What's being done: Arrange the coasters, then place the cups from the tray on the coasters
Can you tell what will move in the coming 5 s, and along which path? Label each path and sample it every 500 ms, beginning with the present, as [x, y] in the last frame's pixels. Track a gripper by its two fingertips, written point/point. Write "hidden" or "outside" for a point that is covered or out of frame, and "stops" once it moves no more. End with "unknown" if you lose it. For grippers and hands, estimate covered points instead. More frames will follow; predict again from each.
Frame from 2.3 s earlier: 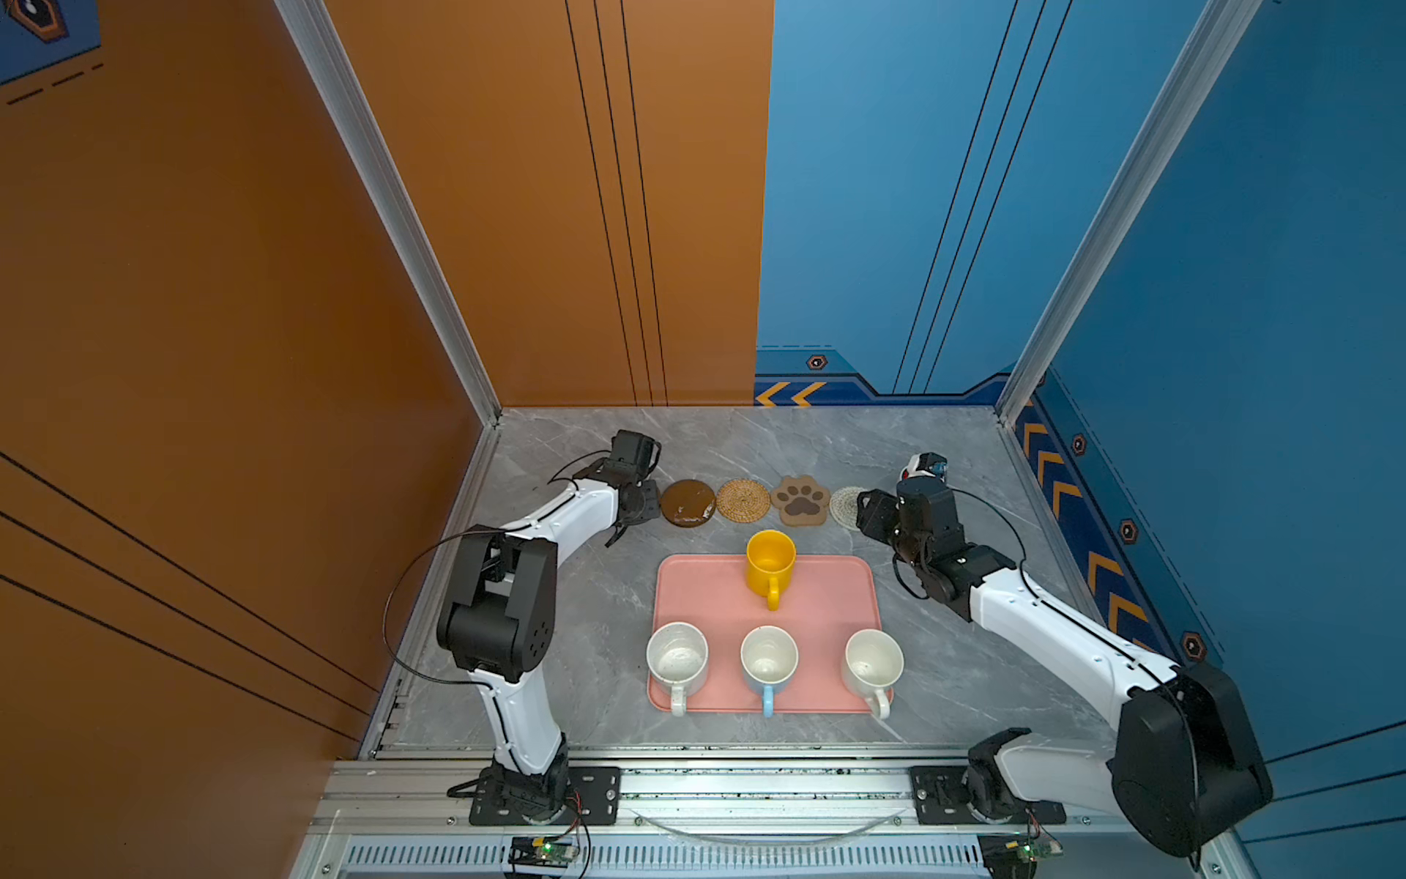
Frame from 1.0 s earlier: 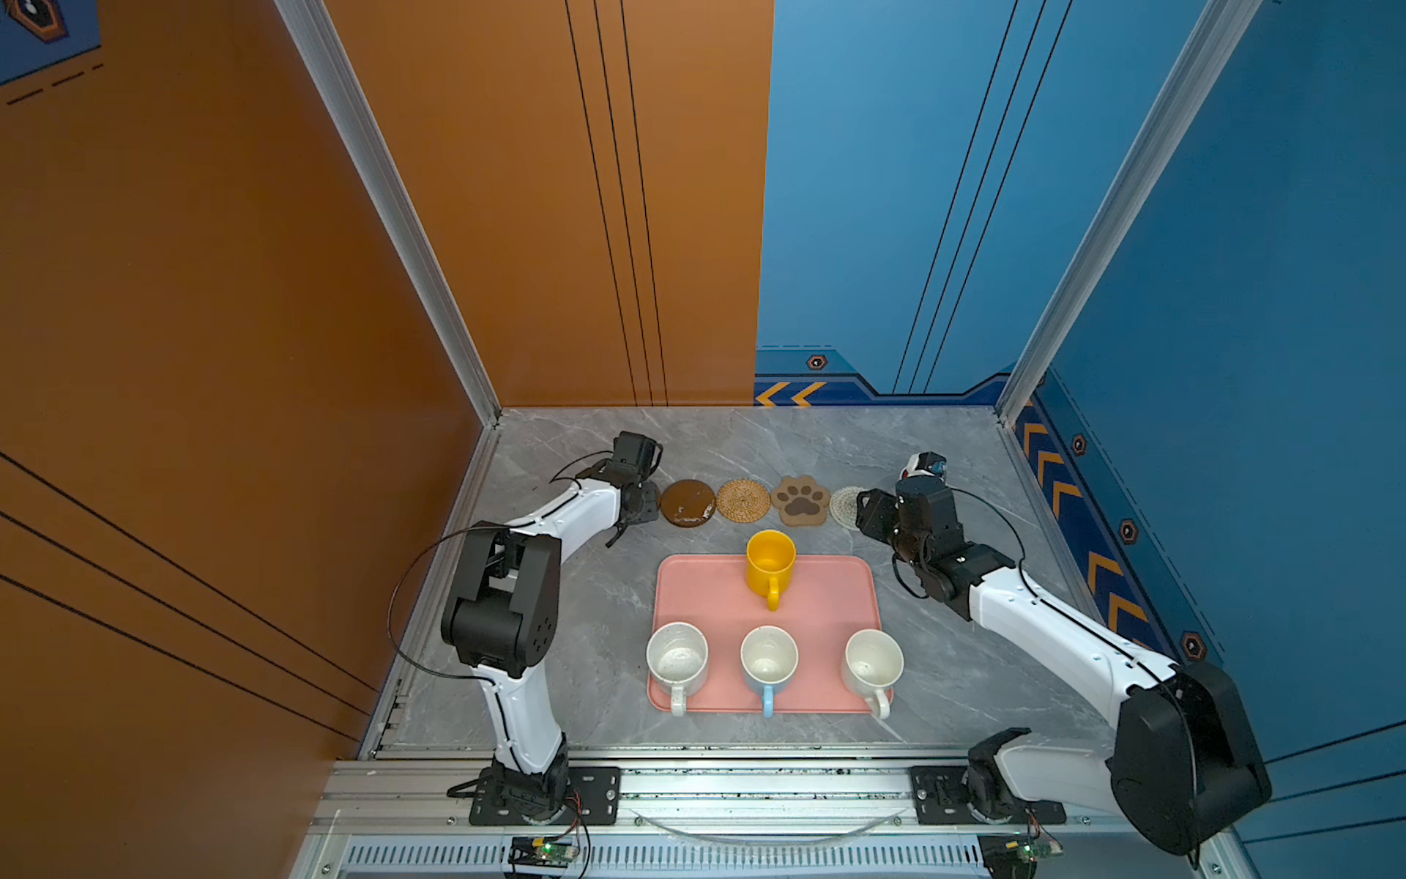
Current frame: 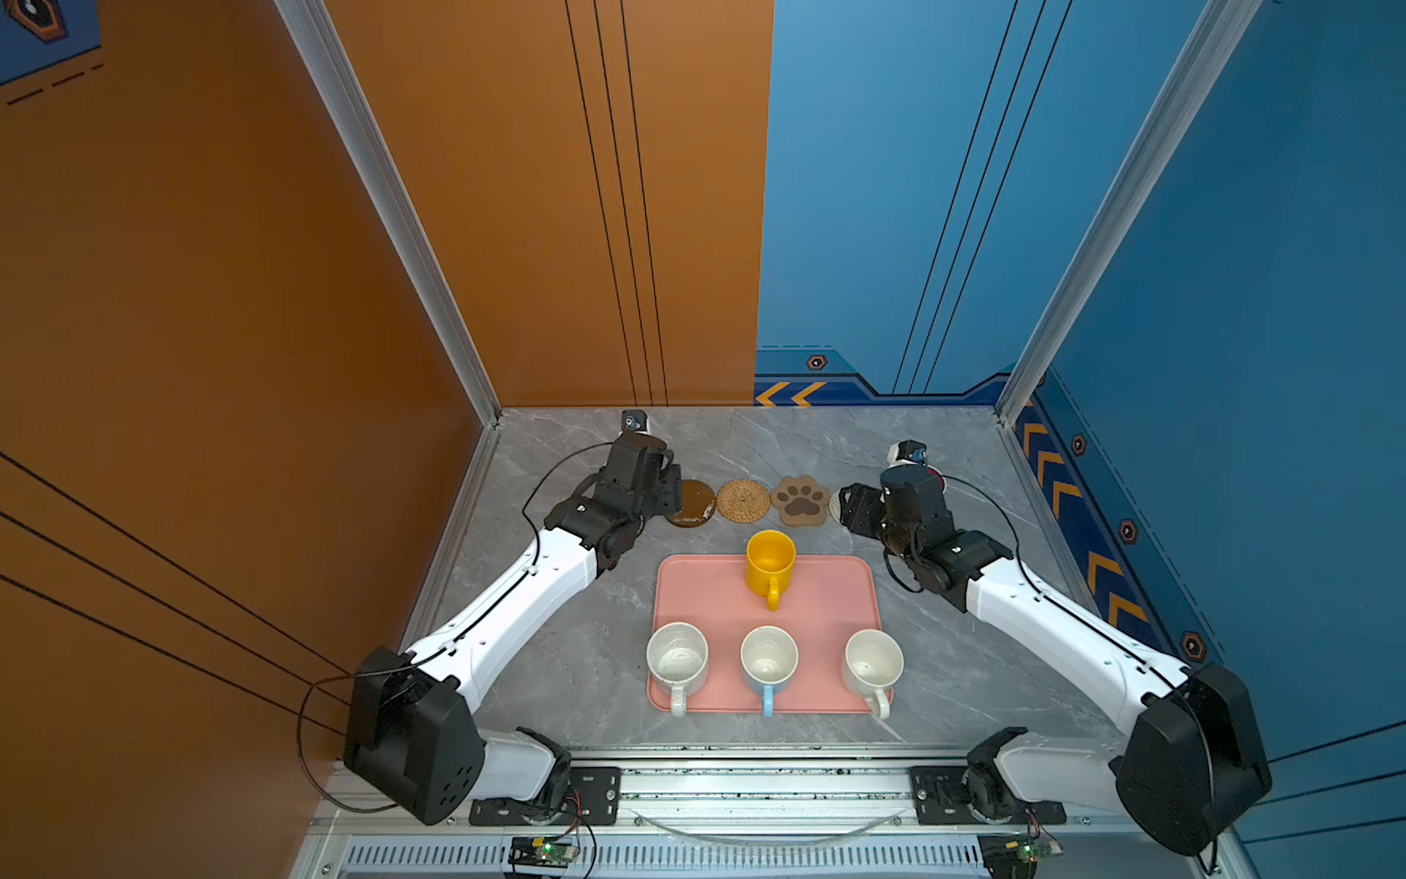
yellow mug: [771, 565] [771, 565] [771, 565] [771, 565] [771, 565] hidden hidden hidden hidden [802, 523] [848, 494]
robot's left gripper: [629, 475]/[672, 474] [678, 498]/[726, 510] [693, 503]/[740, 519] [693, 502]/[740, 517] [687, 501]/[735, 515] [673, 501]/[724, 513] [665, 501]/[717, 511] stops
robot's right gripper: [844, 493]/[878, 503] [851, 515]/[895, 517] [870, 560]/[916, 559] [832, 584]/[876, 582] [779, 595]/[819, 590] [759, 591]/[792, 587] [757, 589]/[783, 586] [772, 589]/[778, 588] [784, 583]/[790, 582] [811, 552]/[817, 551] [853, 518]/[859, 519]

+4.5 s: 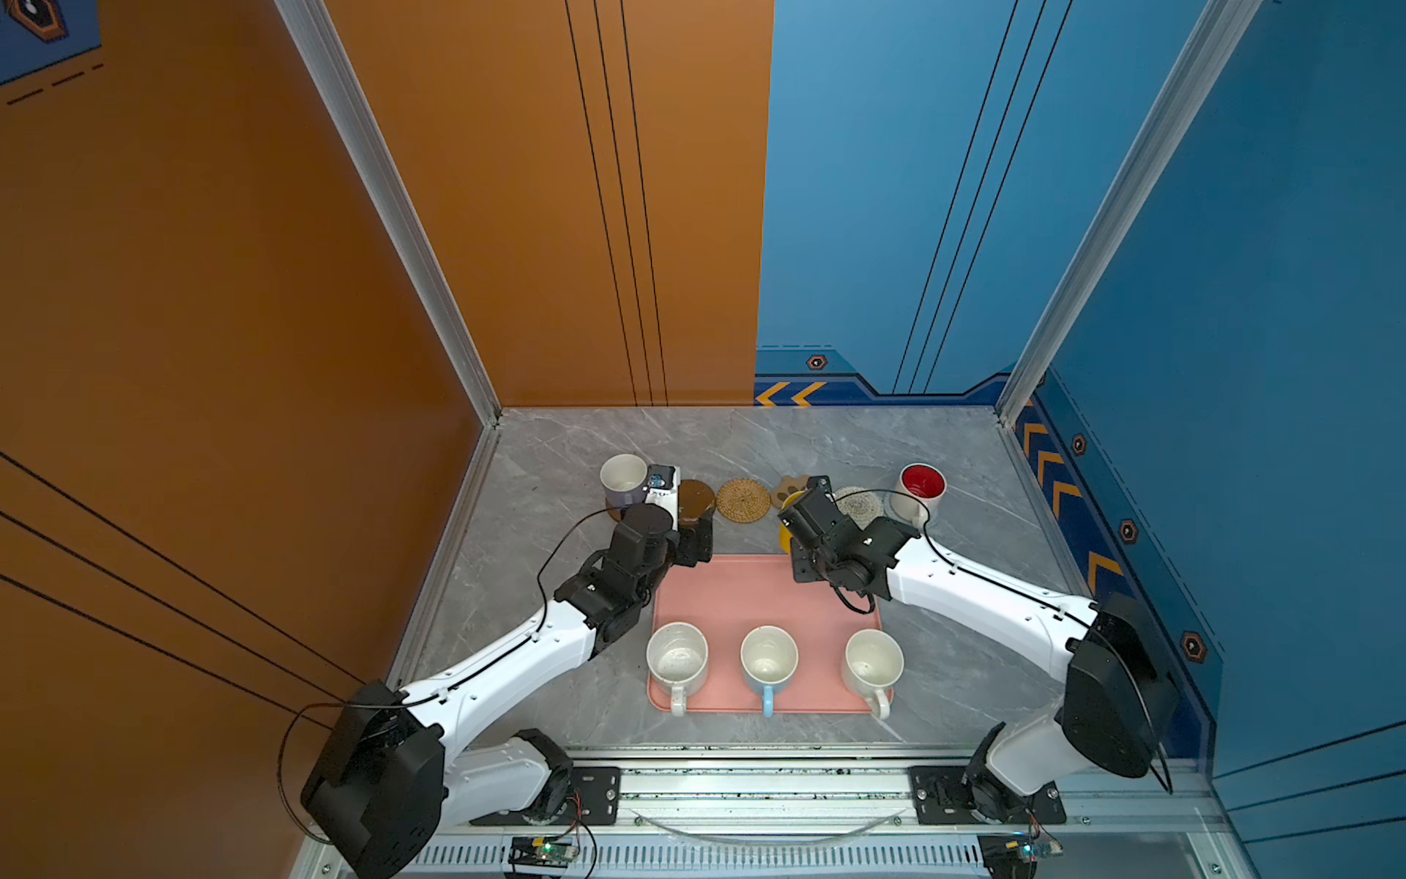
yellow mug: [802, 523] [848, 494] [853, 494] [857, 494] [861, 494] [861, 494] [861, 494] [861, 494] hidden hidden hidden
robot's right gripper: [811, 552]/[817, 551] [853, 518]/[859, 519] [861, 512]/[867, 512] [862, 514]/[867, 514] [865, 511]/[871, 511] [865, 510]/[870, 510] [865, 510]/[870, 510] [858, 508]/[873, 510] [858, 491]/[886, 494] [832, 474]/[869, 480] [824, 484]/[862, 493]

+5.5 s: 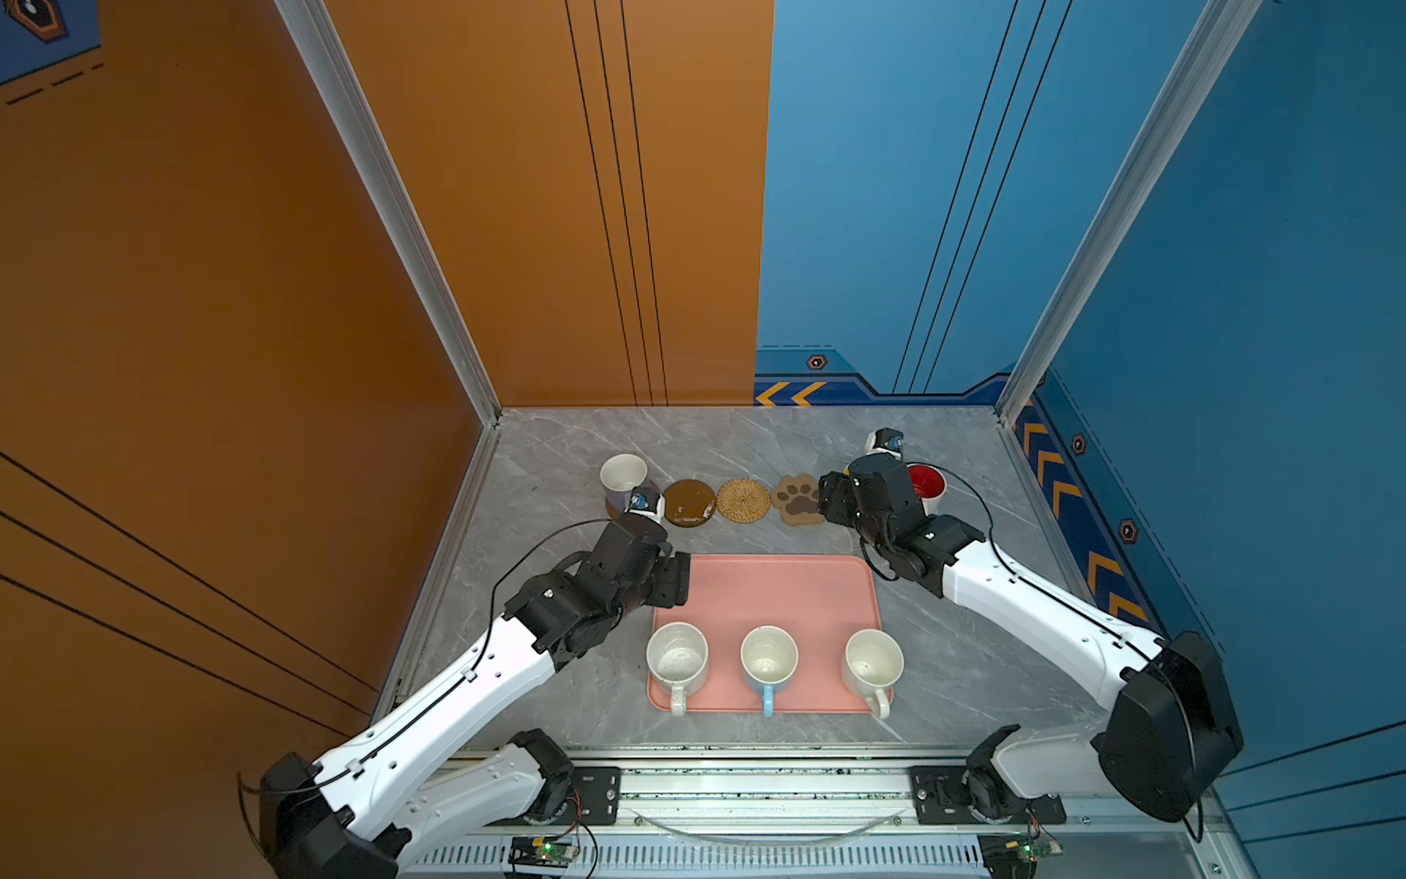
robot's left gripper: [641, 555]/[689, 562] [643, 633]/[685, 640] [653, 686]/[695, 696] [653, 692]/[696, 701] [653, 697]/[693, 705] [654, 699]/[688, 706] [659, 699]/[689, 704] [669, 701]/[680, 703] [670, 700]/[681, 701] [670, 692]/[681, 693] [661, 671]/[672, 672]

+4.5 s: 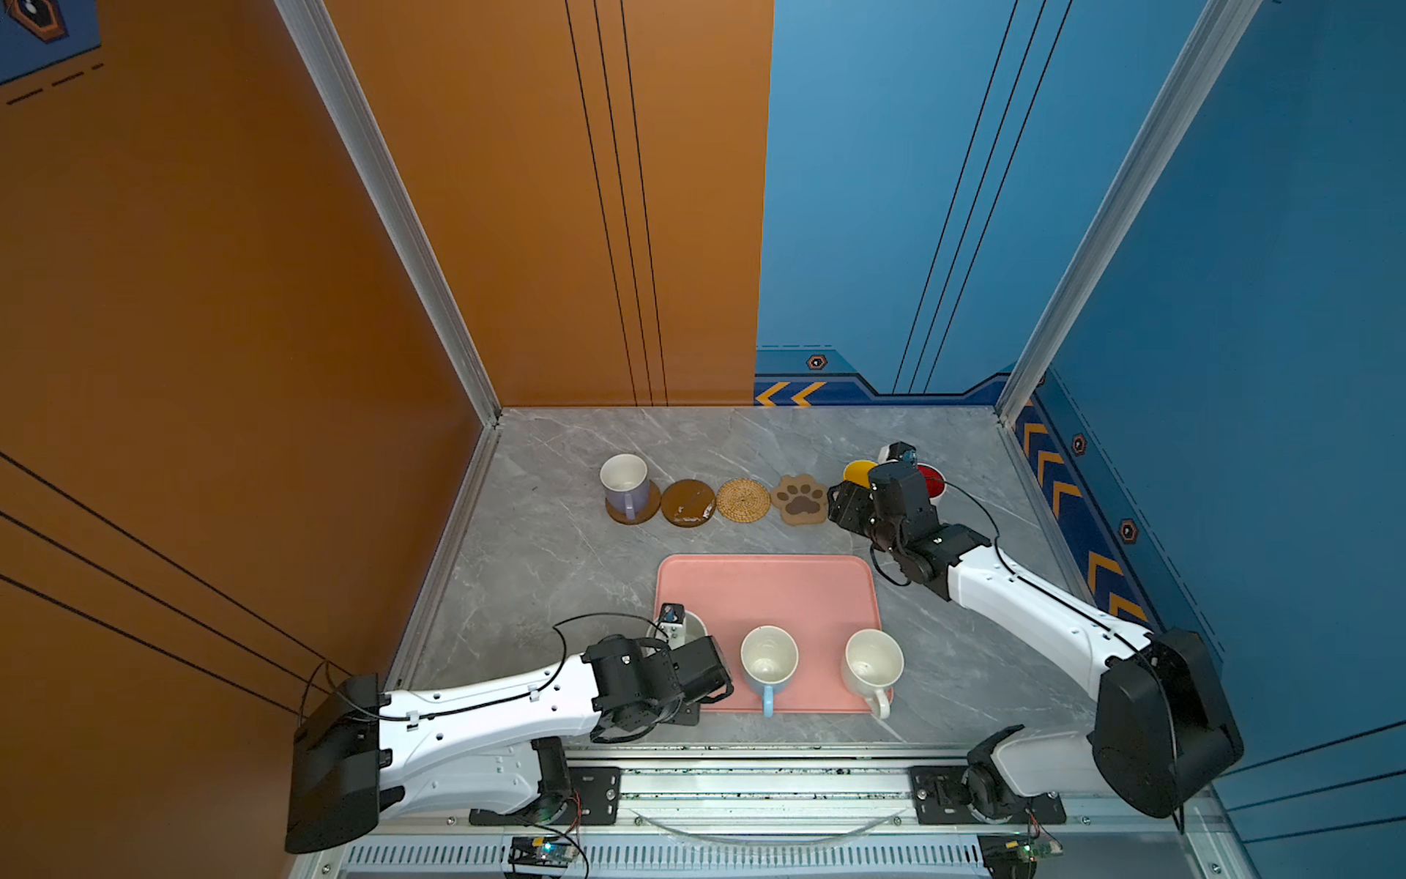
white speckled mug: [679, 650] hidden [694, 549] [690, 499] [688, 483] hidden hidden hidden hidden hidden hidden
robot's left gripper: [670, 692]/[681, 693] [661, 671]/[672, 672] [680, 597]/[690, 597] [682, 543]/[692, 543] [684, 520]/[693, 519] stops
robot's right gripper: [833, 492]/[866, 505] [830, 493]/[862, 506] [838, 495]/[869, 509] [854, 496]/[884, 511] [864, 499]/[893, 515] [859, 501]/[886, 517] stops

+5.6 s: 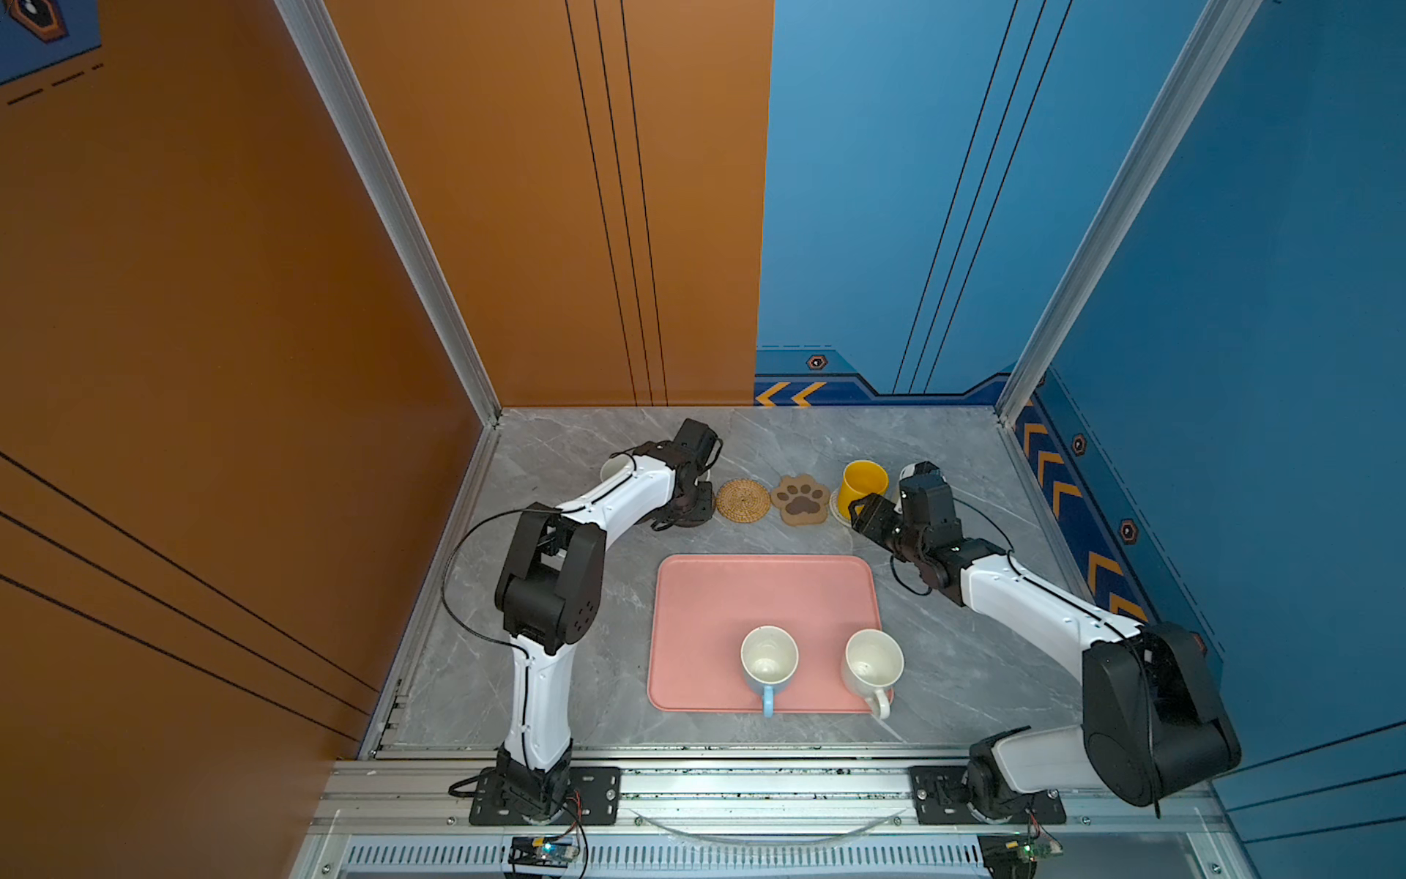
robot's left gripper: [679, 514]/[696, 514] [675, 509]/[700, 509] [672, 477]/[706, 478] [677, 466]/[735, 483] [676, 494]/[733, 515] [663, 508]/[718, 526] [649, 509]/[704, 522] stops
robot's right gripper: [853, 507]/[880, 522] [853, 506]/[880, 522] [853, 506]/[880, 522] [843, 505]/[871, 520] [826, 499]/[868, 513] [852, 516]/[901, 529] [861, 573]/[920, 575] [867, 650]/[927, 640] [870, 689]/[927, 683] [867, 704]/[921, 701] [868, 701]/[905, 703]

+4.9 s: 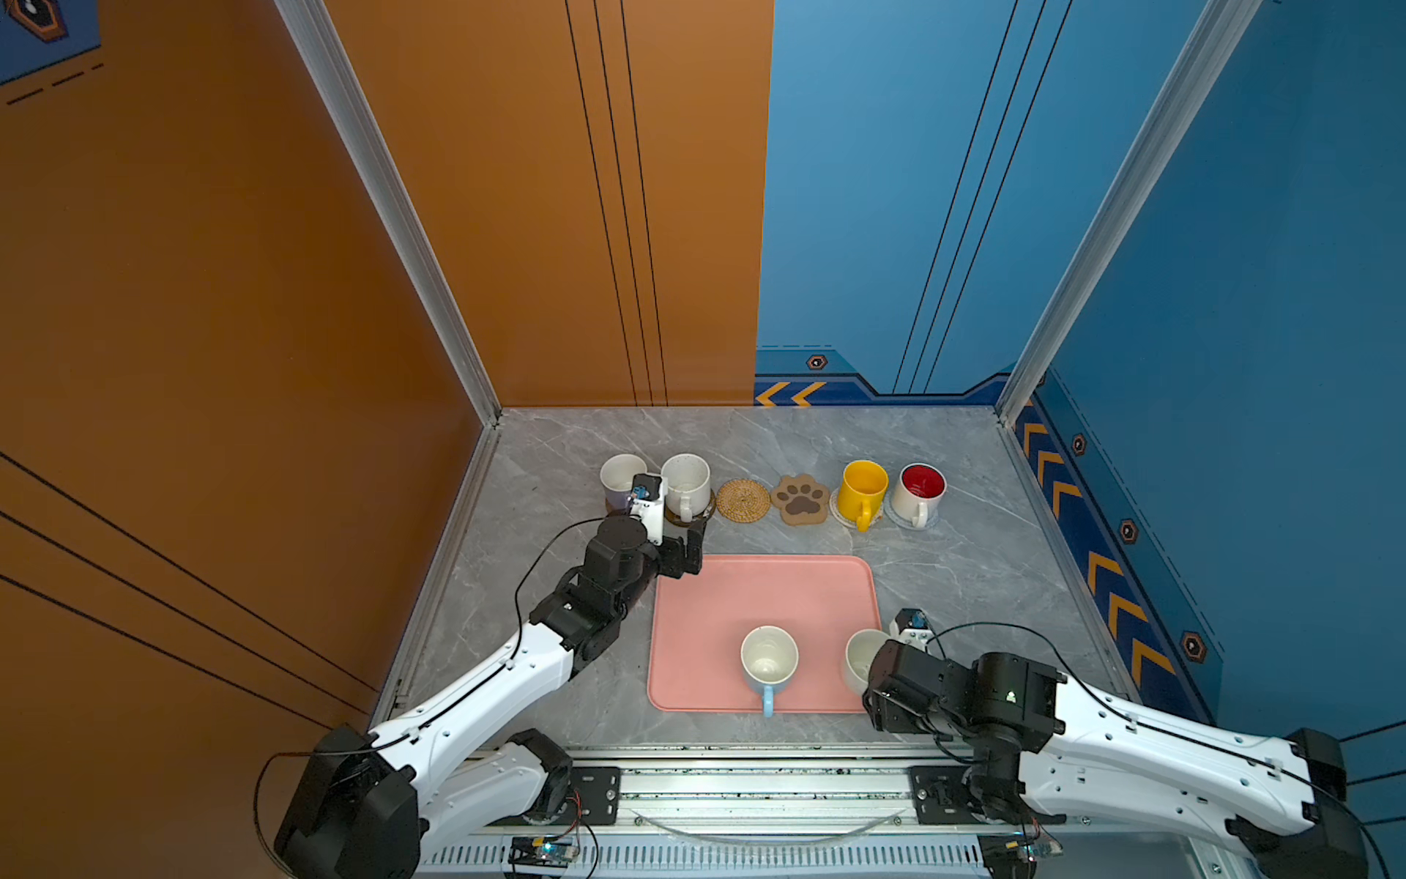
cream white mug: [872, 666] [872, 666] hidden hidden hidden hidden [863, 624] [845, 576] [831, 544] [819, 516] [807, 487]
robot's right gripper: [868, 702]/[909, 703] [863, 704]/[889, 705] [864, 707]/[881, 707] [871, 707]/[878, 707] [871, 704]/[877, 704] [870, 692]/[877, 692] [863, 659]/[869, 658] [851, 614]/[857, 613] [834, 577]/[840, 576] [818, 540]/[824, 539] [808, 515]/[813, 514]

